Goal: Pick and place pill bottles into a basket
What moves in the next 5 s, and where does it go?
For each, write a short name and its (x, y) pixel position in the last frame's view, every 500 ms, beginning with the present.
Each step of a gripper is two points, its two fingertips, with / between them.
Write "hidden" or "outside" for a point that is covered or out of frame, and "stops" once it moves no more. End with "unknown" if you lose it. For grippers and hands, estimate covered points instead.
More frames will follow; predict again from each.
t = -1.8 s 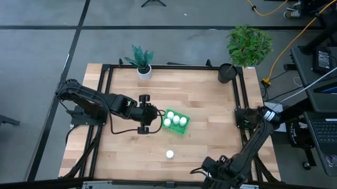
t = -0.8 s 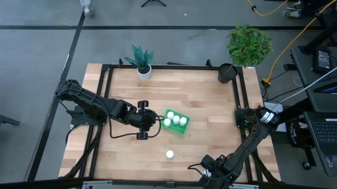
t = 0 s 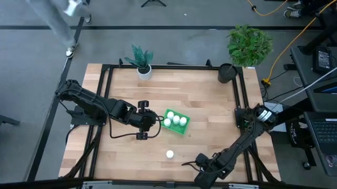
white pill bottle: (203, 169) hidden hidden hidden hidden hidden hidden hidden hidden hidden (181, 128)
robot's left gripper: (153, 118)/(153, 125) (151, 111)/(151, 118) (146, 104)/(147, 111) (145, 104)/(147, 110) (145, 104)/(147, 110) (145, 104)/(147, 110) (145, 104)/(147, 110) (145, 104)/(147, 110) (145, 104)/(147, 110) (145, 104)/(147, 110) (143, 98)/(145, 105)
robot's right gripper: (203, 176)/(207, 171) (189, 152)/(192, 147) (176, 132)/(178, 126) (175, 128)/(176, 122) (176, 129)/(178, 123) (178, 129)/(179, 123) (180, 130)/(181, 124) (183, 133)/(184, 128) (182, 135)/(185, 127) (182, 137)/(184, 129) (177, 148)/(179, 139)

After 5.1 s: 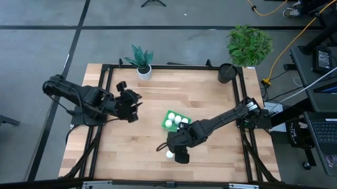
robot's left gripper: (140, 96)/(143, 102) (130, 95)/(134, 104) (129, 98)/(133, 107) stops
robot's right gripper: (177, 150)/(178, 140) (173, 156)/(173, 146) (173, 158)/(172, 149) (170, 160)/(170, 151) (170, 161)/(169, 152) (169, 158)/(169, 152) (169, 156)/(169, 150) (166, 143)/(166, 137) (170, 131)/(170, 125) (172, 126)/(172, 120) (173, 125)/(174, 119)

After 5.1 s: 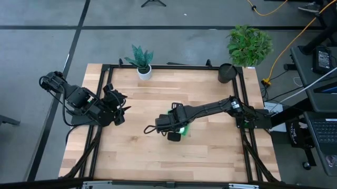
robot's left gripper: (127, 97)/(131, 106) (127, 97)/(131, 106) (127, 97)/(131, 107) (127, 98)/(130, 107) (127, 97)/(130, 107) (127, 97)/(130, 107) (118, 82)/(124, 91) (98, 67)/(103, 71) (108, 80)/(113, 83) (120, 93)/(124, 97) (123, 101)/(127, 106)
robot's right gripper: (173, 125)/(174, 119) (173, 128)/(174, 122) (174, 130)/(174, 124) (173, 132)/(173, 126) (172, 133)/(173, 126) (171, 132)/(173, 122) (189, 103)/(194, 92) (203, 94)/(206, 83) (206, 101)/(208, 92) (212, 102)/(213, 95) (214, 100)/(216, 94)

